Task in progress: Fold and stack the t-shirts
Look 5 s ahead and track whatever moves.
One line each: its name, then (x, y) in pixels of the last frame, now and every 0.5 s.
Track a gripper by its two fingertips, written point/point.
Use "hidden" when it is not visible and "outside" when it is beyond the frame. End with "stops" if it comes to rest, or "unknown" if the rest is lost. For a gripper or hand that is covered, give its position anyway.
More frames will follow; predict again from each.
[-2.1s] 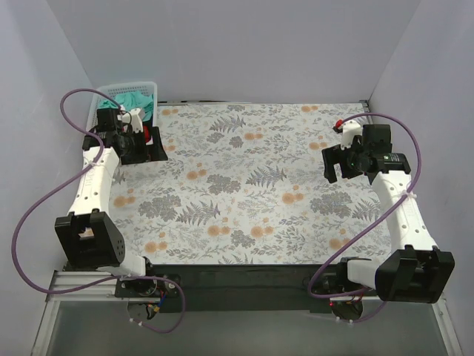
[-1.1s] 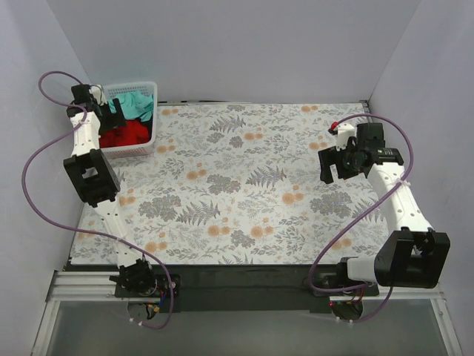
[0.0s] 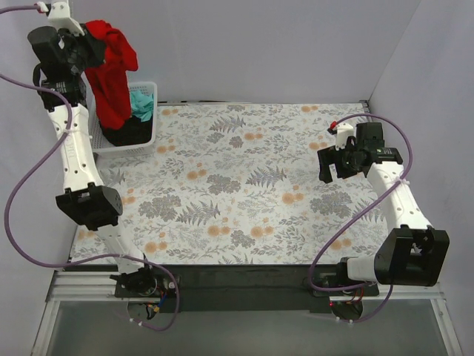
red t-shirt: (110, 73) (203, 66) (247, 117) (255, 171) (256, 172) (256, 172) (256, 172) (257, 171) (248, 176) (235, 188) (236, 189)
robot's left gripper: (102, 42)/(106, 42) (181, 12)/(184, 13) (148, 159)/(161, 146) (193, 179)/(207, 181) (207, 164)/(221, 169) (208, 166)/(222, 172) (214, 167)/(225, 179) (209, 181)/(210, 182) (166, 161)/(168, 163) (154, 180)/(158, 184) (179, 207)/(183, 218)
robot's right gripper: (320, 177)/(343, 169) (321, 175)/(344, 167) (321, 176)/(343, 166) (320, 204)/(330, 195) (319, 205)/(326, 196) (315, 205)/(320, 198) (317, 200)/(317, 200) (325, 187)/(325, 187) (341, 179)/(341, 179) (339, 204)/(339, 204) (336, 215)/(336, 215)

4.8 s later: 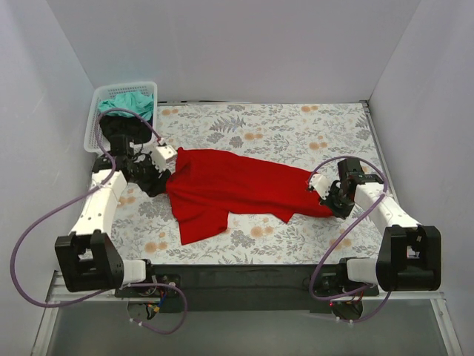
red t-shirt: (236, 189) (236, 189) (236, 189) (244, 174) (252, 133) (248, 95) (255, 119) (270, 202) (254, 222) (247, 199) (248, 183)
robot's left gripper: (160, 181)/(167, 190) (187, 229)/(188, 242) (188, 232)/(189, 239) (183, 186)/(184, 187) (149, 78)/(152, 79) (125, 41)/(128, 42) (58, 65)/(63, 66) (116, 100)/(120, 101) (167, 155)/(169, 156) (179, 120)/(180, 121) (189, 127)/(191, 128)
robot's right gripper: (336, 215)/(336, 215) (336, 215)/(336, 215) (336, 216)/(336, 216) (336, 183)/(336, 183) (357, 84)/(357, 84) (386, 44)/(386, 44) outside (427, 80)/(427, 80) (341, 153)/(341, 153) (334, 133)/(334, 133) (337, 135)/(337, 135)

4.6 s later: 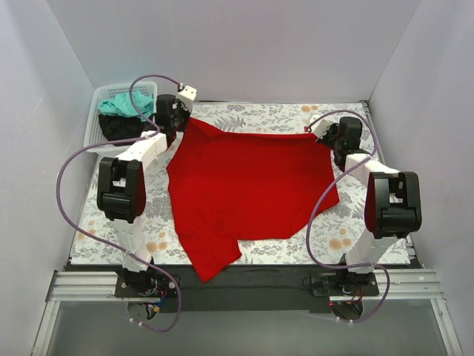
red t-shirt: (245, 187) (248, 182) (252, 177) (253, 176) (253, 177) (253, 177) (255, 181) (255, 181) (255, 181) (256, 181) (258, 183)
robot's left gripper: (184, 118)/(186, 119) (187, 128)/(189, 129) (191, 110)/(192, 111) (200, 107)/(209, 111) (172, 114)/(178, 115) (182, 144)/(189, 145) (178, 149)/(181, 150) (181, 149)/(188, 150) (191, 162)/(200, 165) (189, 169)/(198, 172) (186, 175)/(194, 179)
robot's right gripper: (335, 132)/(335, 132) (338, 135)/(338, 135) (339, 123)/(339, 123) (340, 132)/(343, 127) (332, 139)/(343, 128) (325, 170)/(329, 165) (330, 171)/(334, 167) (331, 180)/(337, 173) (314, 193)/(320, 184) (319, 191)/(319, 191) (342, 219)/(342, 219)

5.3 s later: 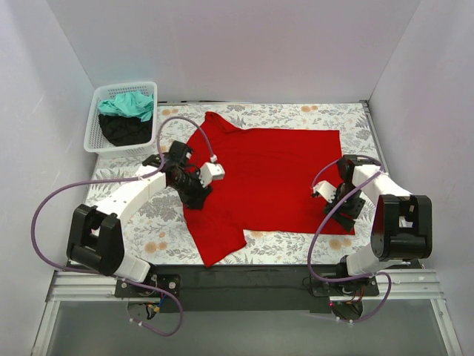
red t-shirt: (259, 184) (259, 186) (257, 192) stops
robot's left gripper: (199, 200)/(203, 208) (207, 239)/(207, 246) (218, 180)/(222, 186) (208, 140)/(212, 142) (213, 141)/(217, 143) (221, 121)/(227, 123) (213, 136)/(218, 138) (217, 145)/(222, 147) (218, 138)/(222, 139) (218, 137)/(220, 138) (234, 134)/(236, 138)
robot's right gripper: (348, 231)/(354, 218) (343, 208)/(350, 197) (337, 199)/(343, 192) (323, 190)/(326, 188) (321, 195)/(324, 193) (320, 198)/(323, 196) stops

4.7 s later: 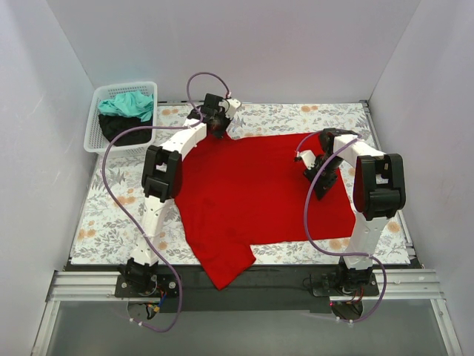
red t-shirt: (256, 195) (257, 195) (257, 194) (256, 191) (255, 177) (255, 169) (256, 168) (256, 168) (256, 169) (255, 170) (254, 175)
robot's left gripper: (223, 133)/(224, 134) (236, 125)/(240, 134) (200, 113)/(210, 119) (187, 161)/(195, 162) (184, 137)/(191, 137) (182, 134)/(198, 140) (202, 194)/(211, 207) (199, 194)/(209, 207) (196, 207)/(203, 222) (200, 219)/(203, 229) (191, 232)/(191, 234)
robot's right gripper: (318, 199)/(321, 197) (318, 201)/(321, 199) (317, 183)/(320, 180) (319, 184)/(322, 181) (316, 172)/(320, 169) (315, 167)/(329, 151) (337, 211)/(340, 201) (343, 213)/(345, 203) (348, 206)/(348, 206) (348, 206)/(348, 206) (348, 218)/(348, 218)

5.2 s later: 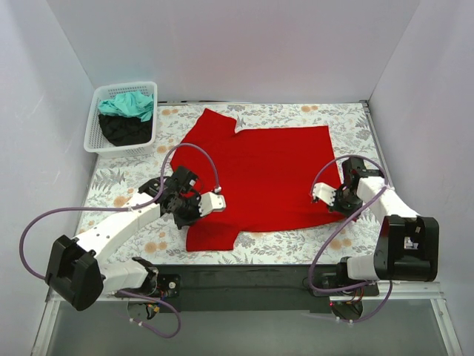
red t-shirt: (253, 179) (256, 167) (256, 161) (254, 159) (253, 157) (253, 157) (253, 157) (253, 157) (253, 157) (254, 158) (256, 165)
robot's left gripper: (192, 223)/(193, 225) (189, 192)/(190, 194) (197, 167)/(197, 168) (196, 159)/(196, 160) (197, 155)/(197, 157) (192, 155)/(196, 162) (179, 180)/(187, 183) (182, 186)/(191, 189) (186, 191)/(188, 192) (176, 180)/(177, 181) (173, 198)/(175, 199)
robot's right gripper: (349, 217)/(349, 217) (348, 197)/(348, 197) (347, 183)/(347, 183) (345, 173)/(345, 173) (343, 168)/(343, 168) (340, 173)/(344, 161) (341, 177)/(345, 170) (332, 194)/(337, 186) (336, 190)/(337, 188) (339, 189)/(339, 189) (343, 198)/(343, 198)

